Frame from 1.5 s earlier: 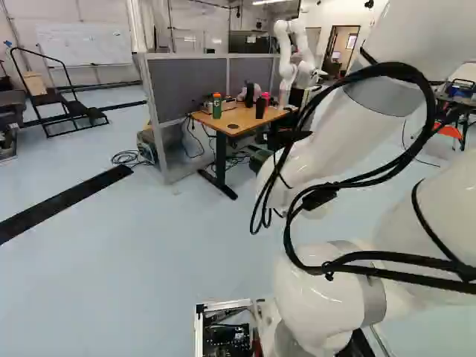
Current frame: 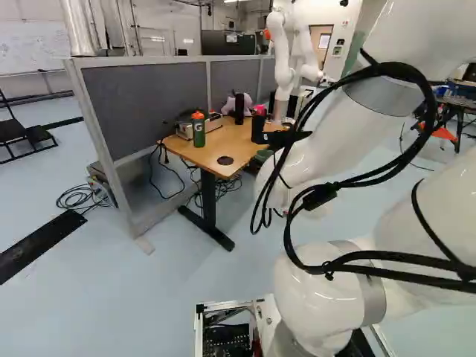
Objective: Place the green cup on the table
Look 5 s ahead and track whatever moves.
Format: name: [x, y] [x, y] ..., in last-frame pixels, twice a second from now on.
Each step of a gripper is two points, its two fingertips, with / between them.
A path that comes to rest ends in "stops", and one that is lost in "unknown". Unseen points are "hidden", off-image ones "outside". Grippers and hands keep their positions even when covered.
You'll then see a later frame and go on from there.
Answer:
green cup: [269, 168] [264, 158] [259, 148] [254, 137] [251, 128] [248, 124] [245, 126] [243, 130] [242, 135] [242, 140] [242, 140]
black robot gripper: [253, 161]/[278, 159] [248, 153]/[272, 151] [246, 142]/[268, 140] [244, 130]/[265, 129] [241, 122]/[260, 120] [239, 119]/[257, 118] [236, 122]/[254, 120] [234, 126]/[252, 124] [234, 131]/[251, 129] [233, 136]/[251, 135] [227, 134]/[256, 133]

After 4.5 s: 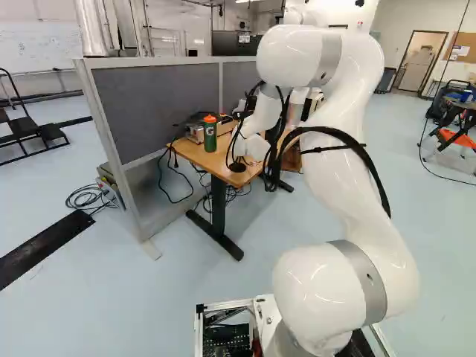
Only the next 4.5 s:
black robot gripper: [233, 136]/[251, 135] [227, 134]/[256, 133] [225, 132]/[256, 131] [228, 134]/[258, 133] [231, 138]/[262, 137] [232, 140]/[265, 139] [234, 141]/[267, 141] [236, 146]/[271, 145] [239, 152]/[278, 151] [243, 159]/[285, 158]

